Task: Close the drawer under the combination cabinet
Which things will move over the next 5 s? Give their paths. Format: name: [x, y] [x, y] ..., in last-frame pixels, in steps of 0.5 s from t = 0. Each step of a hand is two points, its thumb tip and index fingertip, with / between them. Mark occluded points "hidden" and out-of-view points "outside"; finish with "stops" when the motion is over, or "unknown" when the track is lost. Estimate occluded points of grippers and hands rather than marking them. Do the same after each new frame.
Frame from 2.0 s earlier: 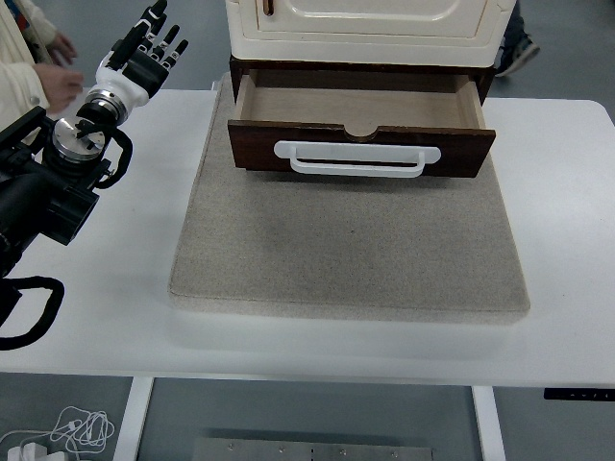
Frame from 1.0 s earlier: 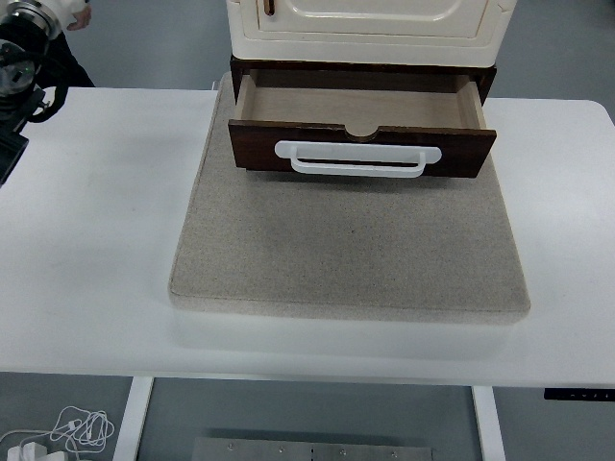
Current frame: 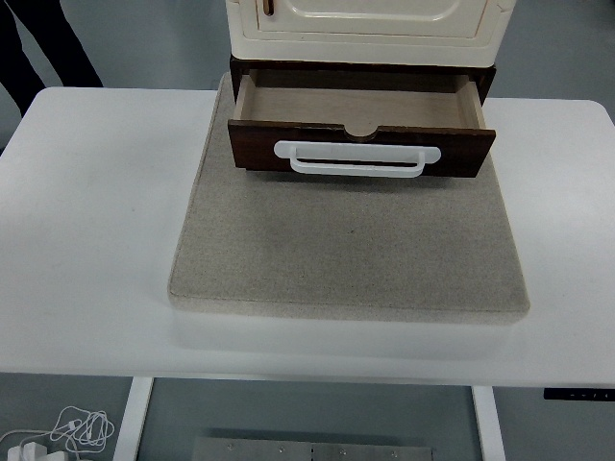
black and white robot hand: outside [415, 32]/[471, 0] [379, 188]/[442, 102] [347, 215]/[395, 144] [354, 201]/[393, 134] [351, 206]/[391, 142] [356, 213]/[393, 150] [354, 214]/[389, 152] [359, 223]/[392, 162] [353, 212]/[383, 155] [347, 204]/[374, 148]

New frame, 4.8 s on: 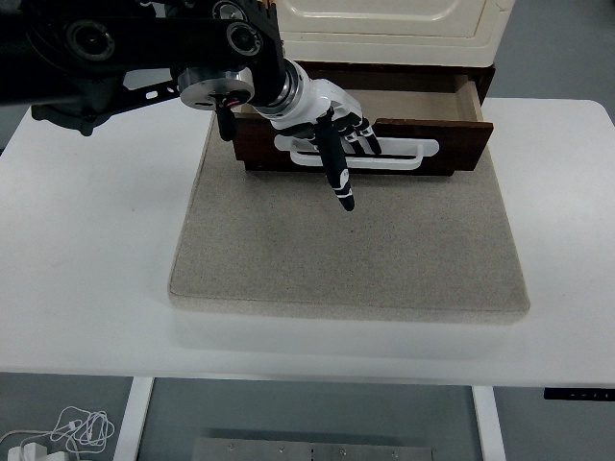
dark wooden drawer with white handle: [359, 125] [358, 118] [355, 113] [354, 110] [354, 109] [353, 104] [353, 99] stops
black and white robot hand: [350, 208]/[379, 153] [342, 197]/[367, 141] [337, 183]/[359, 132] [336, 176]/[357, 125] [343, 181]/[364, 123] [342, 172]/[358, 116] [340, 161]/[354, 109] [345, 161]/[364, 106] [367, 142]/[388, 79] [433, 67]/[454, 26] outside

